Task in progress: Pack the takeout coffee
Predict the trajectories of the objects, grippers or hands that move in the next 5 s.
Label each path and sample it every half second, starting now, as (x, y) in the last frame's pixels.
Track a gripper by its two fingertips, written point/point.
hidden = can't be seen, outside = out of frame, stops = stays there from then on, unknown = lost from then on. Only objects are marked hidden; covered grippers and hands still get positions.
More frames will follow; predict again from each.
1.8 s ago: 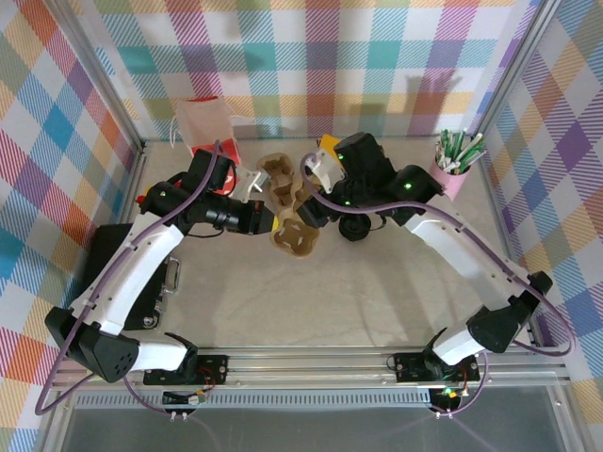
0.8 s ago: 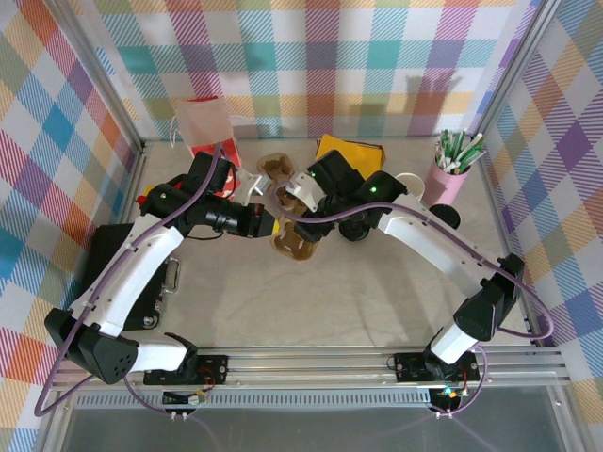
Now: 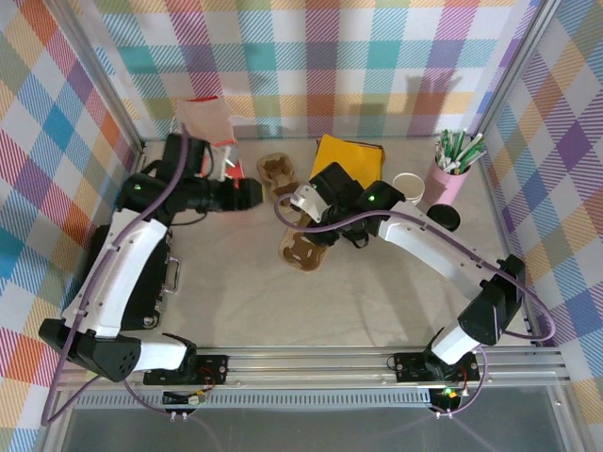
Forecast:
brown cardboard cup carrier: (311, 234) (321, 243) (324, 244) (327, 239) (327, 222) (315, 207) (307, 204) (306, 209) (307, 210) (308, 216) (308, 226)
red paper bag: (213, 152) (213, 152) (213, 152) (218, 170) (232, 205) (270, 227) (296, 232) (303, 236) stops
robot's left gripper: (239, 197)/(261, 195) (172, 145)/(193, 135) (179, 142)/(189, 137) (185, 148)/(185, 148) (207, 190)/(207, 190) (251, 215)/(251, 215) (272, 219)/(272, 219) (273, 222)/(273, 222) stops
robot's right gripper: (310, 235)/(316, 226) (322, 244)/(329, 235) (325, 243)/(332, 234) (327, 241)/(334, 232) (328, 224)/(336, 213) (306, 206)/(310, 194) (302, 211)/(306, 204) (300, 221)/(304, 216) (308, 223)/(313, 217) (312, 222)/(319, 217) (315, 232)/(322, 225)

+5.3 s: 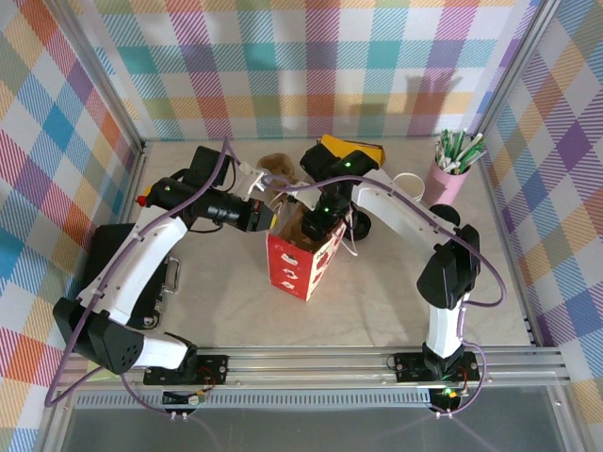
brown cardboard cup carrier: (306, 231) (304, 238) (302, 243) (305, 247) (305, 248) (305, 248) (305, 248) (305, 249) hidden hidden hidden
robot's left gripper: (276, 222)/(276, 222) (274, 221)/(274, 221) (274, 221)/(274, 221) (273, 220)/(273, 221) (267, 217)/(275, 218) (267, 188)/(283, 192) (313, 218)/(321, 220) (311, 245)/(312, 245) (309, 261)/(310, 262) (304, 275)/(304, 275) (302, 278)/(302, 278)
robot's right gripper: (312, 235)/(319, 226) (311, 244)/(318, 235) (309, 246)/(318, 233) (303, 234)/(316, 215) (307, 198)/(332, 184) (330, 207)/(353, 211) (333, 213)/(348, 217) (339, 214)/(344, 216) stops

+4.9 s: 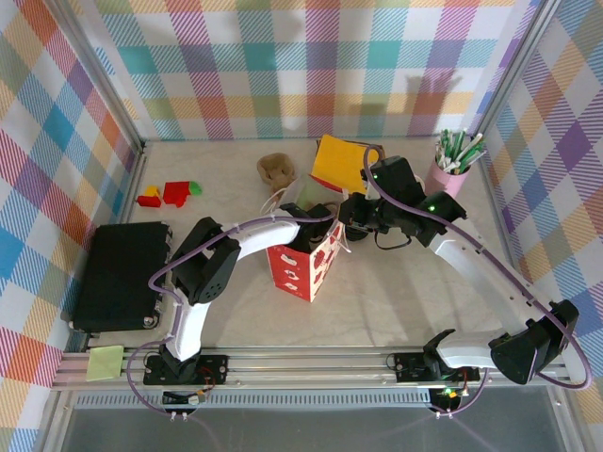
brown cardboard cup carrier: hidden hidden (298, 247) (302, 249) (298, 246) (293, 244) (289, 244) (282, 243) (289, 248) (293, 250) (294, 250)
red paper bag: (307, 237) (306, 237) (301, 234) (303, 235) (297, 231) (291, 229) (288, 230) (284, 229) (287, 233) stops
robot's left gripper: (302, 278)/(302, 278) (303, 270)/(304, 270) (309, 235)/(309, 235) (308, 216)/(310, 216) (257, 182)/(274, 183) (251, 201)/(269, 201) (261, 203)/(264, 203) (258, 204)/(259, 204) (261, 211)/(261, 211) (258, 214)/(268, 210) (257, 209)/(269, 205)
robot's right gripper: (340, 215)/(344, 216) (340, 216)/(343, 217) (339, 216)/(342, 217) (334, 214)/(337, 215) (318, 208)/(322, 209) (305, 205)/(309, 205) (304, 204)/(317, 205) (368, 177)/(395, 183) (422, 211)/(457, 225) (431, 215)/(465, 230) (432, 210)/(463, 224)

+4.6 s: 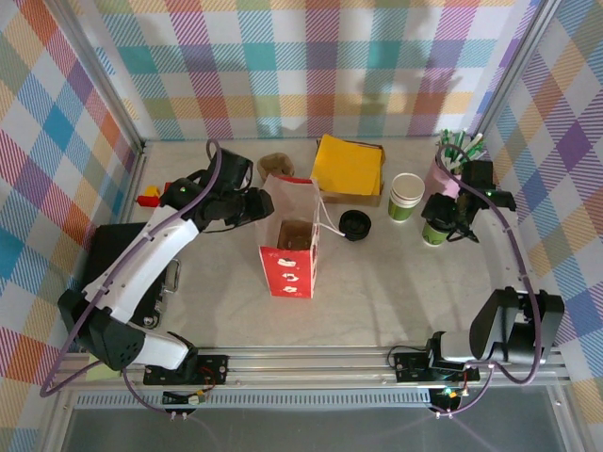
green coffee cup with black lid: (439, 225) (439, 225) (439, 225) (439, 225) (439, 225) (438, 228) (438, 228) (438, 229) (438, 230) (424, 225) (390, 207)
robot's right gripper: (432, 214)/(465, 229) (432, 210)/(462, 224) (433, 210)/(460, 221) (434, 212)/(460, 222) (433, 212)/(458, 220) (432, 215)/(458, 223) (431, 217)/(458, 225) (432, 217)/(457, 225) (433, 219)/(456, 226) (422, 213)/(446, 217) (384, 198)/(410, 198)

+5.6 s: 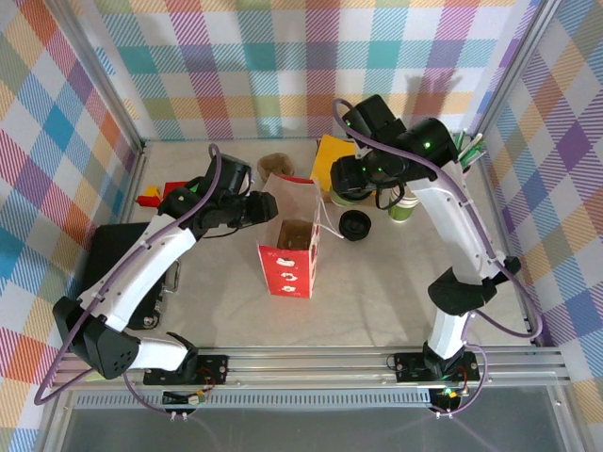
brown cardboard cup carrier: (294, 250) (293, 250) (294, 250) (294, 250) (304, 252) (313, 253) stops
red paper bag: (289, 235) (288, 235) (289, 235) (289, 235) (306, 237) (315, 239) stops
green coffee cup with black lid: (350, 186) (321, 181) (297, 185) (295, 199) (300, 208) (305, 217) (307, 219) (307, 223) (306, 227) (306, 232) (306, 233)
robot's left gripper: (261, 213)/(274, 210) (261, 215)/(273, 211) (259, 212)/(272, 207) (248, 237)/(261, 232) (283, 247)/(292, 242) (273, 244)/(288, 238) (249, 239)/(266, 235) stops
robot's right gripper: (341, 181)/(368, 177) (315, 179)/(340, 173) (294, 181)/(319, 176) (287, 196)/(311, 190) (290, 204)/(314, 198) (294, 211)/(318, 204) (297, 211)/(320, 205) (298, 215)/(319, 210) (296, 219)/(317, 214) (295, 224)/(316, 218) (295, 226)/(316, 220)

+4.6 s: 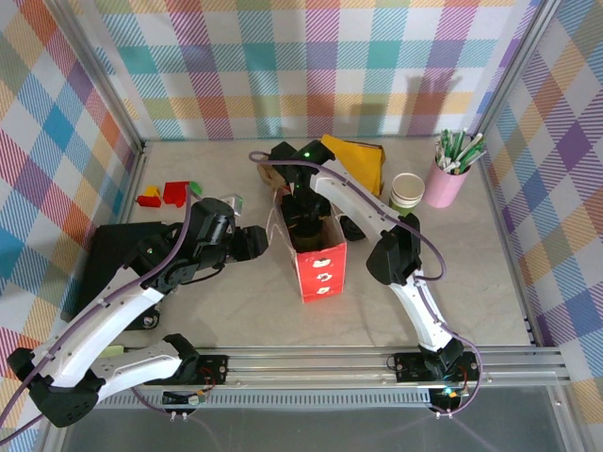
brown cardboard cup carrier: (313, 255) (313, 256) (313, 256) (313, 256) (316, 253) (331, 245) (336, 249) (340, 248) (346, 248) (346, 248) (338, 249)
red paper bag: (314, 240) (311, 239) (311, 238) (311, 238) (315, 237) (322, 234) (328, 234) (334, 234) (351, 234) (351, 234) (343, 236)
green coffee cup with black lid: (306, 233) (306, 233) (306, 234) (306, 234) (309, 233) (323, 226) (329, 227) (334, 225) (342, 224) stops
stack of black lids: (354, 225) (354, 225) (354, 225) (354, 225) (354, 225) (366, 222) (372, 220) stops
robot's left gripper: (245, 240)/(263, 237) (245, 240)/(263, 237) (247, 242)/(264, 240) (247, 244)/(264, 241) (247, 244)/(264, 241) (247, 244)/(264, 242) (252, 241)/(269, 238) (276, 226)/(292, 222) (286, 221)/(302, 218) (297, 210)/(314, 207) (313, 205)/(331, 203)
robot's right gripper: (295, 225)/(316, 219) (295, 227)/(316, 221) (295, 228)/(316, 222) (295, 228)/(316, 222) (293, 226)/(318, 219) (291, 216)/(320, 209) (291, 212)/(321, 205) (295, 207)/(325, 201) (306, 199)/(337, 195) (334, 177)/(365, 178) (384, 176)/(414, 182)

